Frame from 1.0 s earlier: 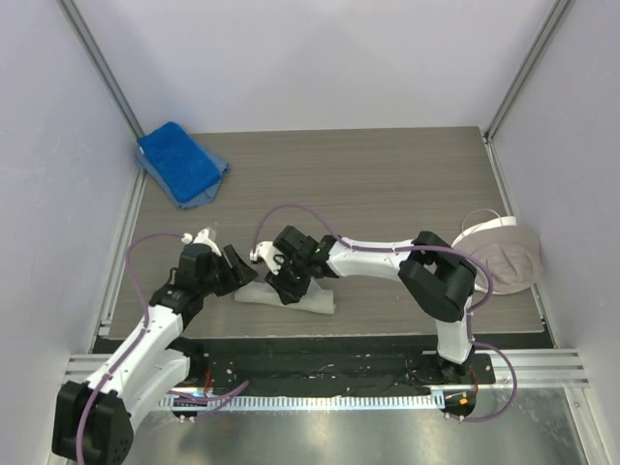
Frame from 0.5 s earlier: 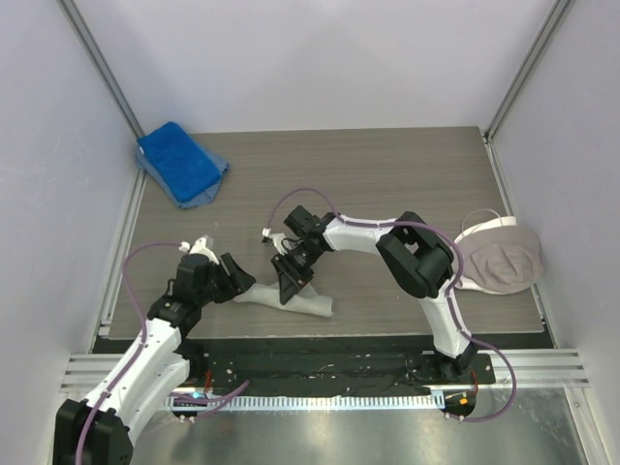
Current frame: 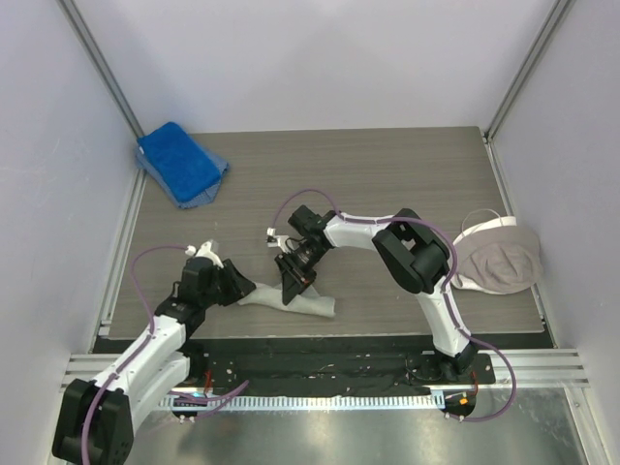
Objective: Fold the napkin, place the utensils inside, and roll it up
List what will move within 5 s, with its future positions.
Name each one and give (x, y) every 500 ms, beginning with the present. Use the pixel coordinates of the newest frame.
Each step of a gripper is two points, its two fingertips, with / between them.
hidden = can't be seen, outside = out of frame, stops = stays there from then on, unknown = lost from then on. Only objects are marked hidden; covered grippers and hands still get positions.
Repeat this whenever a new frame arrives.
robot's left gripper: (247, 288)/(254, 285) (253, 289)/(253, 289) (252, 289)/(253, 288) (251, 289)/(256, 287) (240, 278)/(256, 271) (245, 287)/(256, 282) (252, 283)/(253, 283) (253, 282)/(254, 282) (255, 282)/(255, 282) (241, 277)/(258, 269) (241, 280)/(258, 273)
robot's right gripper: (285, 304)/(288, 303) (282, 288)/(293, 277) (286, 310)/(294, 286) (291, 307)/(294, 295) (287, 307)/(290, 303) (290, 310)/(292, 309) (287, 304)/(298, 297) (282, 312)/(291, 285) (289, 307)/(296, 286) (289, 299)/(293, 292) (290, 303)/(293, 301)

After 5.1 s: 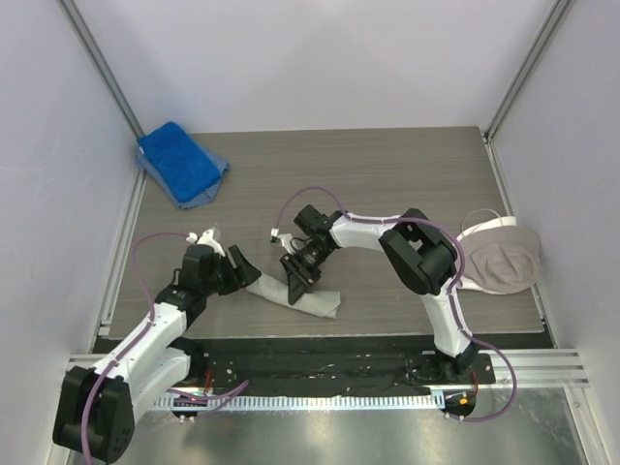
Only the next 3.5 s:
rolled grey napkin: (294, 296) (296, 299) (298, 295) (299, 294) (304, 283) (332, 251) stops
robot's left gripper: (242, 279)/(259, 272) (260, 279)/(261, 279) (263, 274)/(264, 274) (265, 274)/(265, 274) (244, 268)/(267, 256) (215, 249)/(240, 232) (197, 230)/(227, 215) (184, 225)/(218, 215)
robot's right gripper: (291, 304)/(293, 301) (291, 304)/(296, 301) (285, 296)/(298, 271) (292, 304)/(302, 280) (301, 284)/(308, 275) (328, 253)/(340, 248) (315, 240)/(340, 230) (368, 206)/(400, 203)

